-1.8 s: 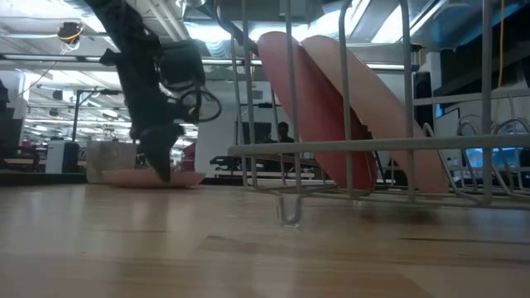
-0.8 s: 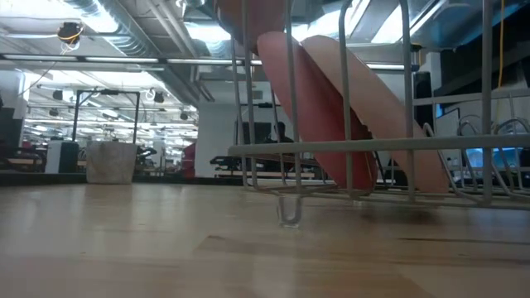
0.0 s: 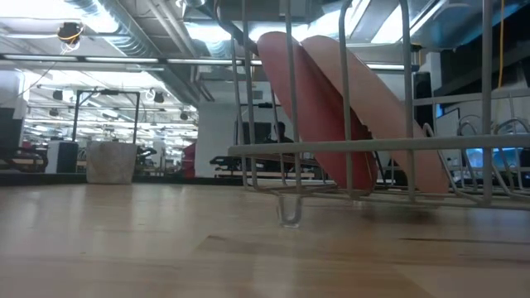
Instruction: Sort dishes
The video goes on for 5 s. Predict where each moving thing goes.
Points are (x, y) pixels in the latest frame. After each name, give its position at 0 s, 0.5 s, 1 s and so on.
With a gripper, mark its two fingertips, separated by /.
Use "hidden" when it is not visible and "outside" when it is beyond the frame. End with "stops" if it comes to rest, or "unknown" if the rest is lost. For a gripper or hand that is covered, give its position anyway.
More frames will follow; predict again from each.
peach plate: hidden (457, 7) (441, 26) (418, 50) (398, 61) (375, 73) (369, 79) (364, 86) (359, 87) (357, 90) (356, 91)
wire dish rack: (397, 101) (397, 101) (395, 101) (386, 103) (384, 103) (386, 104) stops
red plate: (317, 113) (317, 113) (316, 114) (311, 119) (312, 124) (312, 132) stops
peach plate: (376, 118) (376, 118) (374, 118) (363, 122) (359, 127) (354, 133) (351, 135) (349, 136) stops
robot's left gripper: outside outside outside outside outside (361, 14)/outside (359, 14)/outside (349, 34)/(355, 13) (347, 31)/(355, 12) (344, 39)/(351, 21) (345, 36)/(353, 17)
robot's right gripper: outside outside outside outside outside outside outside outside outside outside (356, 4)/(346, 7)

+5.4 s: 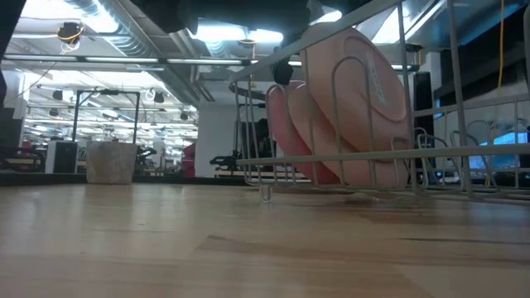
peach plate: (356, 91) (358, 96) (366, 100) (375, 115) (379, 134) stops
red plate: (313, 136) (313, 136) (317, 136) (323, 136) stops
peach plate: (346, 137) (346, 137) (349, 137) (355, 138) stops
robot's left gripper: (345, 35)/(353, 17) (346, 37)/(354, 20) (344, 33)/(352, 15) (328, 16)/(337, 0) (275, 72)/(285, 67) (242, 105)/(251, 105) (232, 137)/(231, 140) (249, 163)/(243, 168) (255, 179)/(248, 185) (259, 180)/(253, 186) (259, 178)/(259, 178)
robot's right gripper: (349, 21)/(338, 27) (360, 41)/(346, 47) (374, 41)/(360, 49) (373, 46)/(360, 53) (374, 52)/(364, 59) (375, 52)/(365, 59) (377, 52)/(368, 60) (373, 51)/(365, 59) stops

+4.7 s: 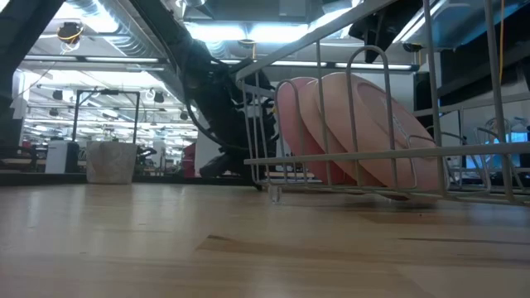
white plate: (286, 181) (283, 180) (273, 173) (255, 163) (241, 152) (230, 127) (220, 97) (230, 51) (240, 20) (258, 20) (271, 25)
robot's left gripper: (257, 181)/(255, 183) (257, 177)/(257, 177) (252, 170)/(252, 170) (234, 142)/(234, 142) (225, 128)/(225, 128) (215, 99)/(215, 99) (204, 66)/(204, 66) (210, 8)/(210, 8) outside outside outside
robot's right gripper: (371, 52)/(364, 60) (372, 52)/(364, 60) (373, 53)/(365, 60) (370, 55)/(363, 61) (352, 49)/(346, 55) (313, 35)/(309, 39) (318, 45)/(316, 46) (335, 31)/(334, 33) (344, 36)/(342, 36) stops

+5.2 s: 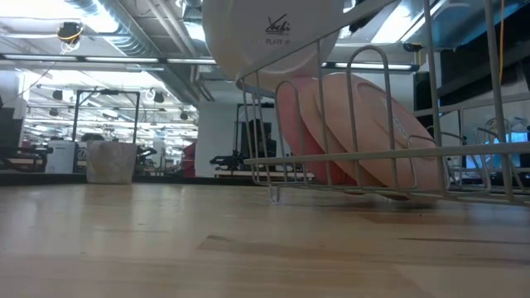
peach plate: (379, 134) (379, 134) (379, 134) (379, 134) (385, 134) (411, 134) (438, 134) (443, 134) stops
white plate: (273, 23) (270, 26) (268, 30) (270, 35) (270, 36) (269, 41) (268, 47) (268, 38) (272, 28) hidden hidden
wire dish rack: (397, 106) (397, 106) (397, 106) (397, 106) (401, 106) (416, 105) (432, 104) stops
red plate: (325, 136) (325, 136) (325, 136) (325, 136) (328, 136) (345, 135) (363, 133) stops
peach plate: (357, 138) (357, 138) (357, 138) (357, 138) (361, 138) (383, 137) (405, 137) (410, 137) stops
robot's right gripper: (353, 26)/(347, 30) outside/(325, 0) (335, 8)/(330, 9) outside outside/(321, 2) (314, 28)/(306, 30) (310, 33)/(309, 33) (307, 36)/(306, 36) outside outside outside

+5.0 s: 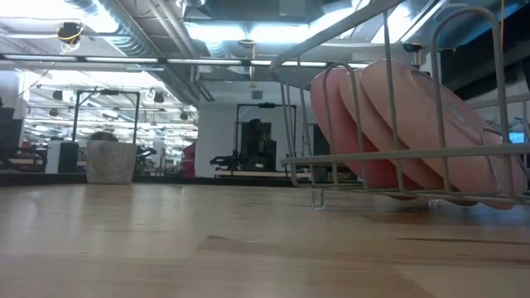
peach plate: (443, 134) (443, 134) (443, 134) (429, 135) (383, 137) (377, 137) (375, 137) (368, 137) stops
white plate: hidden hidden (528, 41) (514, 54) (469, 57) (455, 63) (455, 63) (440, 68) (439, 67) (433, 66) (430, 65)
wire dish rack: (435, 103) (435, 103) (435, 103) (428, 104) (404, 105) (399, 106) (398, 106) (392, 107) stops
red plate: (366, 133) (366, 133) (366, 133) (359, 134) (334, 138) (329, 138) (327, 138) (320, 137) stops
peach plate: (410, 137) (410, 137) (410, 137) (399, 138) (362, 141) (356, 142) (354, 141) (348, 140) stops
robot's right gripper: outside outside outside outside (522, 23)/(502, 29) (509, 42)/(476, 49) (491, 61)/(459, 63) (484, 58)/(453, 59) (481, 56)/(450, 58) (478, 54)/(448, 56) (474, 53)/(445, 54)

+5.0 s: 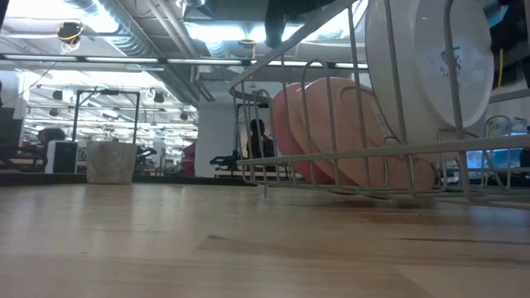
white plate: (430, 65) (423, 71) (419, 76) (417, 81) (417, 83) (418, 93) (419, 102) (418, 115) (416, 136) stops
robot's left gripper: outside (388, 12)/outside (387, 17)/(389, 13) (383, 28)/(386, 23) (383, 26)/(387, 20) (379, 34)/(380, 32) (372, 47)/(380, 34) (366, 21)/outside outside outside outside
robot's right gripper: (474, 53)/(445, 54) (475, 53)/(445, 54) (466, 55)/(440, 57) (457, 60)/(427, 59) (468, 43)/(434, 46) (477, 53)/(444, 53) (470, 48)/(438, 49) (471, 48)/(438, 50) (468, 16)/(439, 24) outside outside

